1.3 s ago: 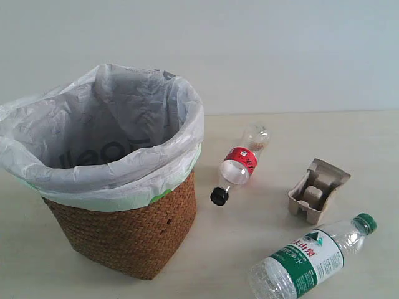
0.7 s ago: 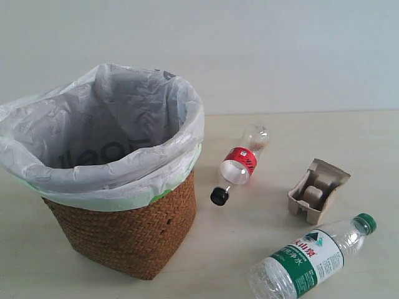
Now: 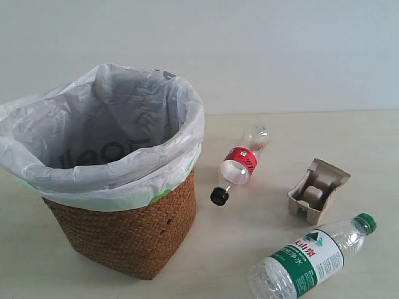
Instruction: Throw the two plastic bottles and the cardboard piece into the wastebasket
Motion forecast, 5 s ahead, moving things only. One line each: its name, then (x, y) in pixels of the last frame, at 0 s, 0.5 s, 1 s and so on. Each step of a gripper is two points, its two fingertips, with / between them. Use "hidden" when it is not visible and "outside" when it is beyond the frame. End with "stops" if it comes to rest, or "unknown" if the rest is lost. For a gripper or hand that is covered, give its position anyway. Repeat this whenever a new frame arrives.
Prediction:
robot's right gripper: outside outside outside outside outside (350, 178)/(350, 178) (341, 209)/(341, 208) (310, 190)/(355, 190) (325, 212)/(373, 229) (302, 238)/(347, 257) (303, 226)/(345, 248)

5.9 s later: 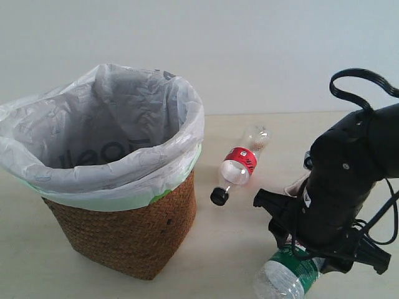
green-label water bottle: (300, 260) (291, 260) (295, 265) (315, 275) (344, 177) (373, 79) (305, 37) (213, 9) (213, 16) (162, 71) (111, 126)
molded cardboard piece: (314, 189) (304, 185) (300, 183) stops
robot's right gripper: (288, 251)/(326, 272) (280, 257)/(317, 276) (282, 267)/(320, 282) (294, 276)/(334, 287) (294, 202)/(336, 209) (330, 91)/(377, 88) (330, 45)/(378, 37) outside outside outside outside

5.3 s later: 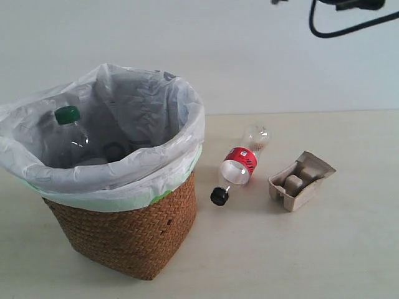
green-label water bottle: (80, 159) (79, 159) (77, 158) (77, 158) (77, 158) (77, 158) (77, 158) (77, 158) (82, 159) (86, 160) (91, 160)
molded cardboard piece: (301, 181) (301, 181) (301, 181) (301, 181) (301, 181) (315, 149) (331, 106) (343, 57) (266, 86) (188, 115) (126, 138)
robot's right gripper: (280, 2)/(338, 8) (301, 108)/(352, 119) (285, 166)/(332, 178) (277, 167)/(319, 182) (273, 178)/(313, 194) (286, 186)/(303, 192) (325, 94)/(347, 94) (319, 67)/(341, 63) (279, 31)/(301, 28) outside outside

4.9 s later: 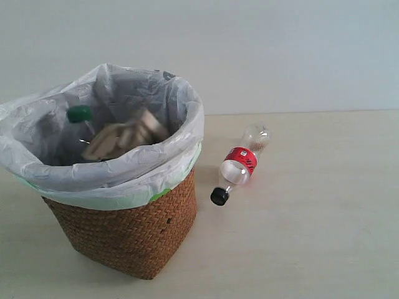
green-label water bottle: (89, 161) (96, 158) (103, 156) (107, 154) stops
red-label cola bottle: (242, 163) (242, 163) (242, 163) (242, 163) (242, 163) (241, 166) (287, 115) (285, 57) (294, 35) (214, 19) (330, 59)
robot's right gripper: outside outside (239, 76)/(290, 81) (237, 122)/(280, 129) (228, 142)/(267, 154) (228, 166)/(251, 174) (269, 115)/(297, 115) (263, 51)/(294, 52) (281, 18)/(316, 17) outside (364, 57)/outside

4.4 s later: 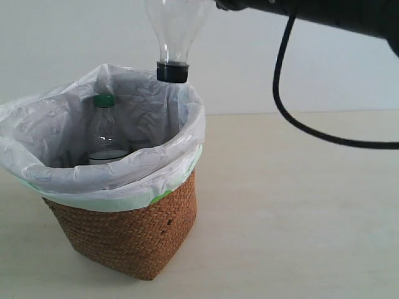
green-label water bottle: (107, 154) (107, 154) (107, 155) (118, 153) (137, 149) stops
red-label cola bottle: (176, 9) (367, 56) (185, 72) (91, 109) (112, 148) hidden hidden hidden hidden hidden hidden
robot's right gripper: outside (342, 49)/(380, 51) outside outside (325, 8)/outside (366, 68)/(367, 68) (387, 47)/(387, 47) outside outside outside outside

